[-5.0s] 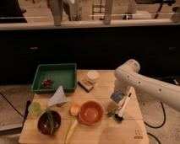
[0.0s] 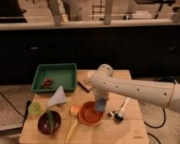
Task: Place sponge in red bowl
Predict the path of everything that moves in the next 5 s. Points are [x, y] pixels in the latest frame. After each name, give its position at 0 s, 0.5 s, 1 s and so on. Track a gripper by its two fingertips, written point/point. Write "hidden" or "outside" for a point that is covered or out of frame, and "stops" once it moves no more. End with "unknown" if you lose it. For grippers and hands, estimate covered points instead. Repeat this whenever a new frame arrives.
blue sponge: [101, 105] [100, 106] [100, 107] [99, 108] [99, 108] [98, 109] [98, 110] [97, 111] [97, 112] [96, 113] [96, 113]
robot's right gripper: [101, 101]/[100, 102] [100, 103]/[99, 103] [98, 104]/[97, 104] [98, 105]/[96, 106] [97, 107]/[96, 107] [97, 108]/[95, 108] [97, 109]/[95, 109] [96, 110]/[95, 110] stops

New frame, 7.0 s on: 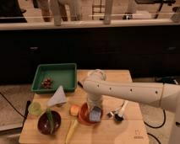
blue sponge: [95, 114] [95, 114] [94, 115] [94, 115] [93, 115] stops
robot's right gripper: [95, 112]/[93, 112] [95, 112]/[93, 112] [94, 112]/[93, 113] [99, 111]/[88, 114] [103, 110]/[83, 114] [103, 109]/[84, 113] [105, 108]/[85, 112] stops

